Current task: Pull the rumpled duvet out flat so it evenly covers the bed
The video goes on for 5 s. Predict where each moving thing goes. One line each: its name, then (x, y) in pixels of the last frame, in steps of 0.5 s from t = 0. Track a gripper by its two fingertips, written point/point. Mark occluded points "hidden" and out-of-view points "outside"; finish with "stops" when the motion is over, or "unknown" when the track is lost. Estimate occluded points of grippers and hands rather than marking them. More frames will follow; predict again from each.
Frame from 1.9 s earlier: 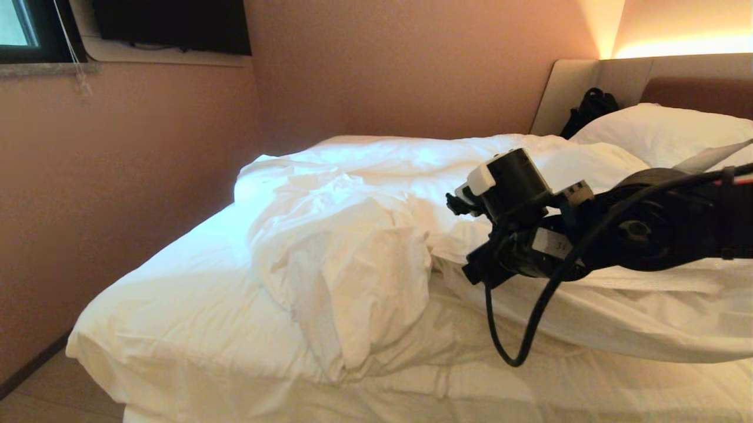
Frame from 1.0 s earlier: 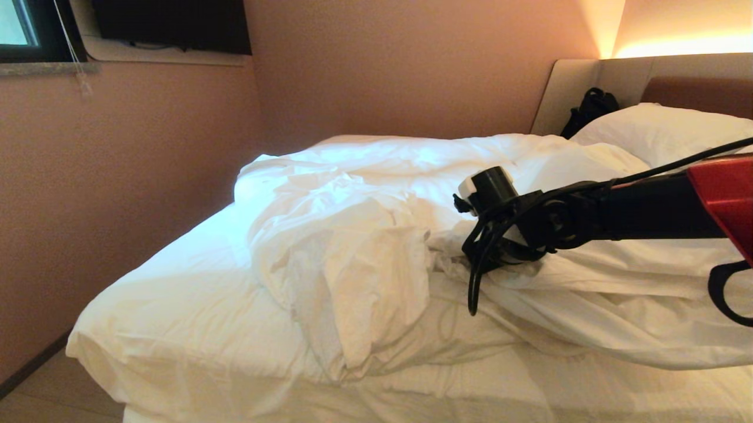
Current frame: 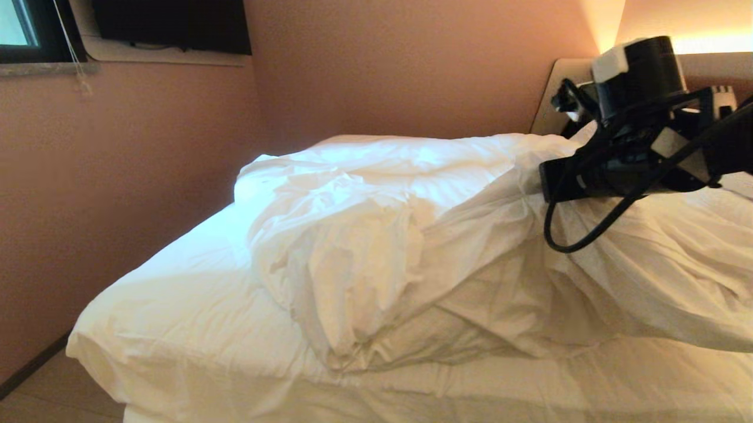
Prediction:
white duvet: (495, 239) (513, 228) (512, 251) (515, 266) (515, 267) (515, 266) (513, 262) (513, 264) (516, 268) stops
robot's right gripper: (554, 175)/(556, 174) (695, 150)/(698, 150) (752, 273)/outside (744, 357)/(747, 357) (732, 339)/(735, 339) (721, 334)/(737, 334) (709, 246)/outside (727, 201)/outside (626, 251)/(687, 261) (595, 248)/(602, 249) (583, 254)/(583, 254)

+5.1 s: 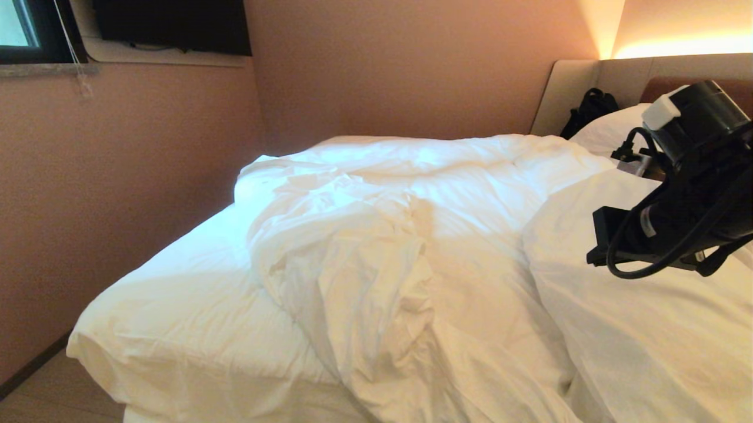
robot's right gripper: (583, 254)/(583, 254) (596, 238)/(597, 238) (663, 199)/(663, 199) outside outside (738, 226)/(738, 226) outside outside outside (747, 261)/outside (729, 261)/(752, 271)

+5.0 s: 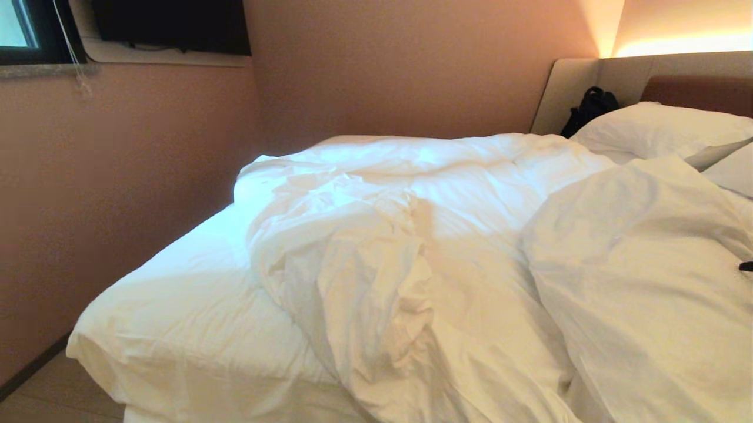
robot's right gripper: (729, 261)/(752, 271) (723, 264)/(752, 278) (739, 279)/outside (723, 299)/(749, 307) (701, 294)/(717, 301) (722, 279)/(736, 290) (725, 272)/(736, 285) (707, 273)/(715, 282) (711, 277)/(711, 277) outside outside

